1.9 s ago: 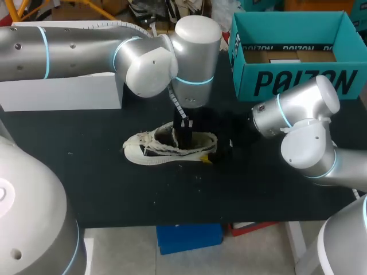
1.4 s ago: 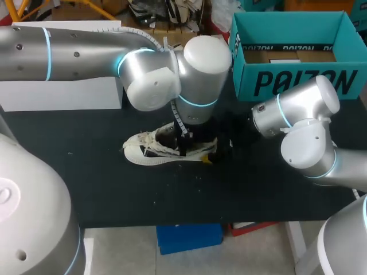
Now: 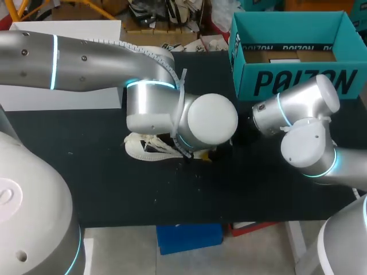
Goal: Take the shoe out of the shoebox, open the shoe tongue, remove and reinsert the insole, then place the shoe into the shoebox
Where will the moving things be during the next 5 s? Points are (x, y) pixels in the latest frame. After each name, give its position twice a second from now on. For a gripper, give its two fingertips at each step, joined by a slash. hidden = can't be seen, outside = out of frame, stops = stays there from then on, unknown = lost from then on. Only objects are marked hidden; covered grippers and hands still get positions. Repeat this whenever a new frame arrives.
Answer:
blue and white insole: hidden hidden hidden (173, 142) (175, 141) (177, 141) (180, 140) (181, 141) (181, 141) hidden hidden
robot's left gripper: (178, 136)/(179, 146) (179, 134)/(180, 143) (180, 138)/(180, 139) (182, 137)/(182, 137) (182, 135)/(182, 135) (183, 135)/(183, 135) (187, 132)/(188, 138) (190, 132)/(191, 144) (192, 132)/(193, 144) (193, 135)/(194, 147) (199, 134)/(199, 146)

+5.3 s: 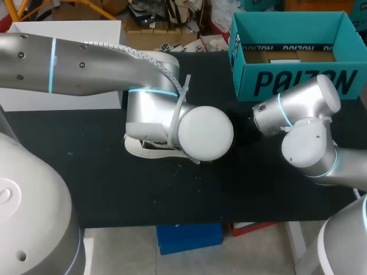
blue and white insole: hidden hidden (185, 136) (196, 121) (199, 117) (202, 113) (204, 106) (202, 94) (201, 85) stops
robot's left gripper: (202, 134)/(203, 145) (205, 139)/(205, 141) (202, 131)/(202, 133) (208, 114)/(208, 116) (205, 96)/(205, 97) (205, 93)/(204, 94) (203, 88)/(203, 88) (201, 70)/(201, 71) (197, 63)/(197, 64) stops
robot's right gripper: (201, 158)/(202, 140) (201, 158)/(203, 140) (201, 158)/(202, 140) (201, 158)/(202, 140) (201, 158)/(202, 140) (201, 158)/(202, 140) (201, 158)/(202, 140) (201, 158)/(202, 140) (201, 158)/(202, 140) (204, 157)/(205, 136) (207, 153)/(206, 131)

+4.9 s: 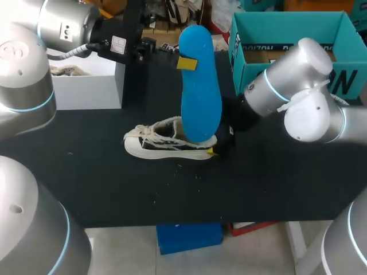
robot's right gripper: (207, 153)/(207, 132) (203, 150)/(202, 128) (197, 153)/(196, 131) (194, 155)/(194, 133) (192, 155)/(192, 132) (194, 156)/(196, 132) (197, 157)/(199, 133) (198, 155)/(201, 131) (203, 153)/(204, 129) (203, 155)/(205, 131) (201, 157)/(203, 133)

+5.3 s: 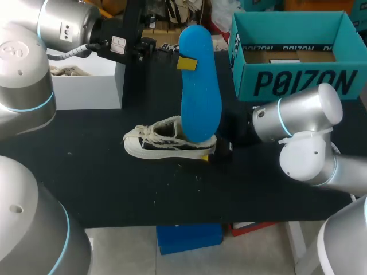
black and white canvas sneaker: (171, 140) (171, 140) (171, 140) (171, 140) (171, 140) (171, 140) (171, 140) (171, 140) (171, 139) (171, 128) (187, 110)
robot's right gripper: (201, 158)/(203, 134) (211, 149)/(207, 125) (212, 134)/(208, 111) (202, 131)/(198, 109) (191, 129)/(186, 108) (183, 133)/(180, 112) (179, 138)/(177, 118) (178, 132)/(177, 128) (178, 131)/(178, 130) (177, 118)/(177, 117) (194, 101)/(195, 100)

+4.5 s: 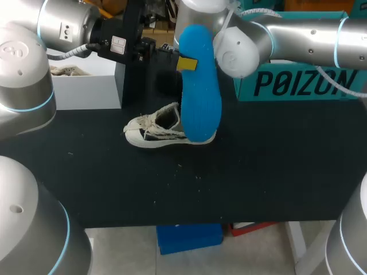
black and white canvas sneaker: (171, 128) (187, 110) (186, 113) (183, 116) (181, 124) (183, 131) stops
robot's right gripper: (177, 118)/(177, 117) (194, 101)/(195, 100) (193, 107)/(194, 106) (192, 111)/(193, 110) (190, 122)/(191, 122) (191, 130)/(192, 130) (184, 125)/(205, 124) (185, 107)/(213, 111) (195, 107)/(220, 114) (195, 97)/(216, 109) (198, 89)/(211, 107)

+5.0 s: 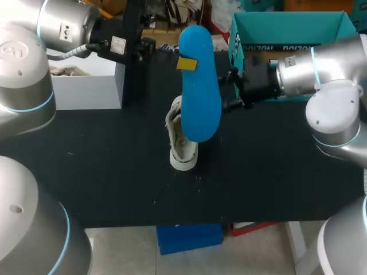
blue and white insole: (201, 86) (201, 86) (201, 86) (207, 96) (207, 115) (210, 131) (197, 157) (185, 179) (179, 186) (174, 181) (169, 174)
robot's left gripper: (197, 64)/(196, 64) (197, 64)/(196, 64) (197, 64)/(197, 65) (206, 90)/(206, 92) (199, 109)/(199, 112) (208, 129)/(207, 132) (195, 164)/(194, 167) (180, 190)/(179, 192) (176, 202)/(175, 204) (172, 202)/(171, 203) (167, 186)/(166, 187)
robot's right gripper: (198, 89)/(211, 107) (203, 87)/(210, 106) (206, 85)/(209, 106) stops

